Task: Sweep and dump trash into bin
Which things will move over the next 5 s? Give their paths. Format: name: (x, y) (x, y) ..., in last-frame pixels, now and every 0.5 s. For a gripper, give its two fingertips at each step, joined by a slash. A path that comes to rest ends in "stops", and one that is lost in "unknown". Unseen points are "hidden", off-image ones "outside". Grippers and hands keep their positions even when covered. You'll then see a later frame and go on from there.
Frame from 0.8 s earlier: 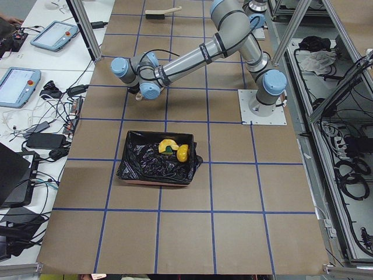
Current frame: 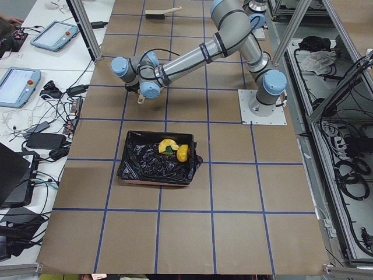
robot's left gripper: (139, 92)/(151, 90) (134, 87)/(149, 85) (137, 76)/(153, 72) (142, 66)/(156, 58) (148, 57)/(159, 46) (158, 50)/(164, 38) (169, 43)/(173, 32) (170, 40)/(174, 28) stops

